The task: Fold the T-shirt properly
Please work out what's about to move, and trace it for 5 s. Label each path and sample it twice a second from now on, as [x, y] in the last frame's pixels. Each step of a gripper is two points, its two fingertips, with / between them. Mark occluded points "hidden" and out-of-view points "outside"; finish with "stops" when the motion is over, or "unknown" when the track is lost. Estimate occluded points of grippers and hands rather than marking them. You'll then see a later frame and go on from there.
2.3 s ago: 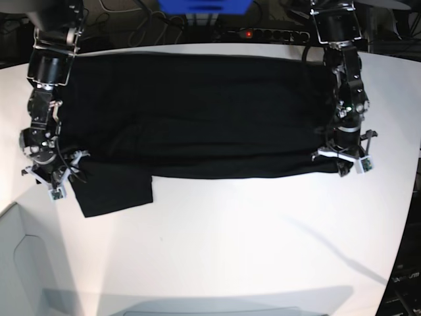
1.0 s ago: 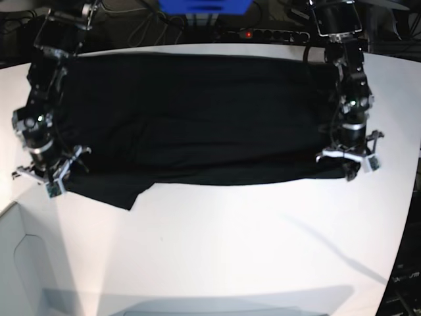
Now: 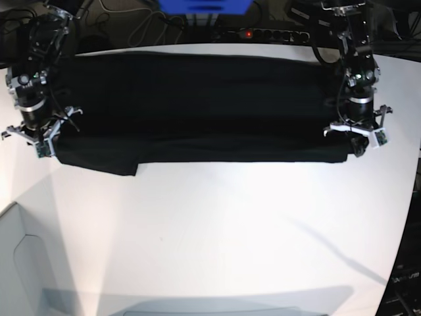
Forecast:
robot's left gripper: [359, 155]/[358, 156] [354, 136]/[353, 137] [363, 130]/[363, 130] [362, 123]/[361, 123] [369, 119]/[353, 125] [369, 115]/[353, 121] [369, 116]/[353, 121] [369, 115]/[354, 121] [370, 116]/[354, 122] [372, 118]/[356, 124] [380, 113]/[363, 118]
robot's right gripper: [53, 153]/[51, 153] [55, 134]/[54, 134] [61, 118]/[59, 119] [61, 119]/[60, 120] [62, 144]/[44, 150] [78, 149]/[62, 154] [65, 159]/[64, 159] [68, 135]/[66, 135] [47, 104]/[46, 105] [55, 87]/[54, 87] [59, 84]/[51, 86]

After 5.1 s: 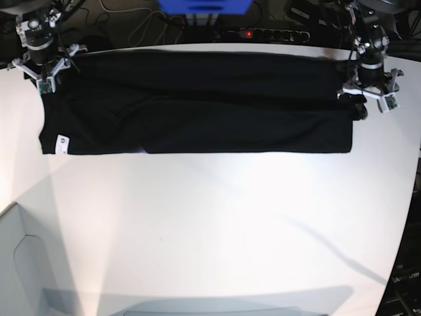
black T-shirt: [196, 103] [196, 103] [196, 103] [196, 103] [196, 103] [196, 103] [195, 103] [196, 105] [177, 106] [162, 106] [170, 107]
robot's left gripper: [380, 112]/[363, 117] [385, 111]/[358, 119] [364, 115]/[338, 124] [365, 94]/[340, 101] [360, 100]/[342, 104] [355, 96]/[343, 100] [342, 100]/[335, 101] [352, 112]/[350, 112] [328, 135]/[325, 135] [227, 111]/[225, 110] [290, 114]/[287, 114]
robot's right gripper: [61, 81]/[47, 84] [72, 100]/[54, 105] [87, 101]/[71, 105] [87, 101]/[71, 105] [87, 100]/[71, 105] [83, 99]/[66, 103] [82, 98]/[66, 102] [86, 98]/[70, 102] [85, 99]/[68, 103] [85, 99]/[69, 103] [82, 102]/[66, 106]

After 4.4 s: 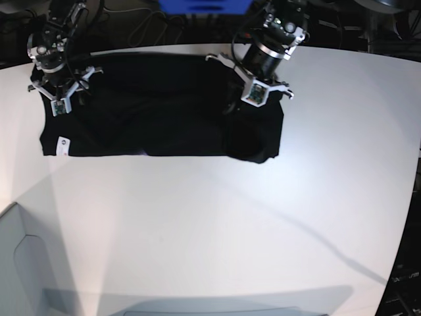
black T-shirt: [162, 106] [165, 107] [191, 108] [191, 107] [191, 106] [187, 105] [163, 106] [150, 107] [144, 108] [140, 107] [139, 107]
robot's left gripper: [234, 114]/[231, 113] [267, 114]/[264, 113] [358, 119]/[356, 120] [367, 114]/[365, 115] [338, 105]/[336, 106] [337, 107]/[335, 107] [231, 92]/[229, 91] [188, 111]/[185, 110] [162, 108]/[161, 106] [146, 103]/[145, 101] [138, 108]/[137, 106]

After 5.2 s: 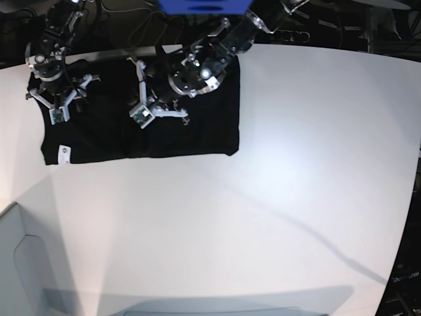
black T-shirt: [139, 107] [139, 107] [139, 107] [139, 108] [141, 109] [142, 110] [144, 112] [153, 113] [168, 113] [186, 110] [192, 111]
robot's left gripper: [137, 106]/[134, 102] [151, 116]/[133, 92] [145, 106]/[132, 88] [158, 134]/[142, 114] [252, 129]/[232, 122] [245, 133]/[225, 127] [243, 143]/[223, 138] [243, 146]/[223, 141] [243, 146]/[223, 141] [268, 148]/[247, 145] [263, 131]/[262, 131]
robot's right gripper: [82, 107]/[66, 110] [82, 107]/[66, 111] [73, 118]/[56, 122] [64, 118]/[43, 120] [69, 120]/[50, 121] [68, 127]/[64, 127] [62, 130]/[58, 131] [79, 136]/[75, 137] [169, 126]/[166, 128] [197, 113]/[194, 116] [197, 120]/[194, 123]

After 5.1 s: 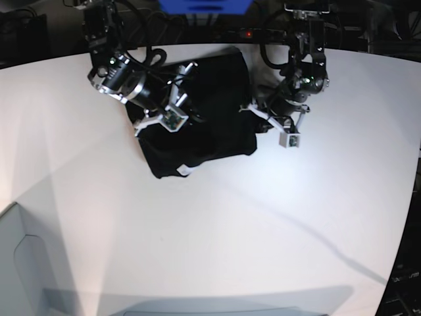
black T-shirt: [192, 111] [207, 115] [209, 114] [211, 113] [213, 112] [214, 113] [214, 113] [214, 114] [214, 116] stops
robot's left gripper: [258, 131]/[258, 131] [255, 139]/[255, 139] [281, 135]/[281, 135] [318, 128]/[318, 128] [349, 128]/[335, 132] [349, 129]/[335, 133] [322, 141]/[301, 146] [274, 148]/[259, 149] [264, 164]/[262, 164] [284, 163]/[257, 165] [379, 125]/[355, 139]
robot's right gripper: [201, 119]/[198, 123] [232, 113]/[230, 117] [237, 112]/[234, 117] [235, 125]/[220, 149] [205, 102]/[188, 122] [245, 61]/[236, 87] [211, 113]/[195, 136] [210, 114]/[194, 136] [209, 114]/[193, 136] [209, 113]/[193, 136] [239, 87]/[226, 111]

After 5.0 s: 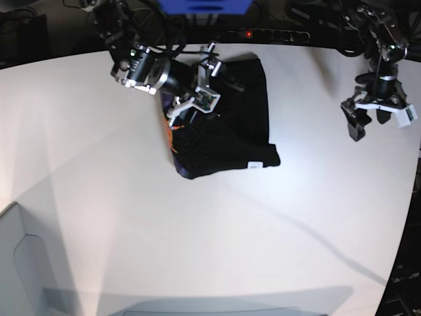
black T-shirt: [217, 117] [217, 117] [217, 117] [217, 117] [218, 117] [218, 117] [216, 118] [200, 117] [166, 137] [165, 139] [164, 140]
robot's left gripper: [379, 125]/[355, 139] [383, 118]/[359, 132] [383, 117]/[359, 132] [378, 105]/[354, 119] [328, 129]/[303, 138] [271, 124]/[245, 128] [248, 128]/[244, 128] [216, 143]/[214, 139] [172, 176]/[168, 157] [167, 216]/[161, 195] [279, 224]/[263, 210]
robot's right gripper: [239, 87]/[226, 111] [256, 49]/[250, 74] [252, 85]/[243, 110] [276, 58]/[272, 82] [228, 126]/[215, 150] [161, 146]/[142, 163] [134, 150]/[114, 163] [105, 156]/[83, 166] [102, 137]/[81, 145] [102, 140]/[80, 148] [108, 139]/[99, 141]

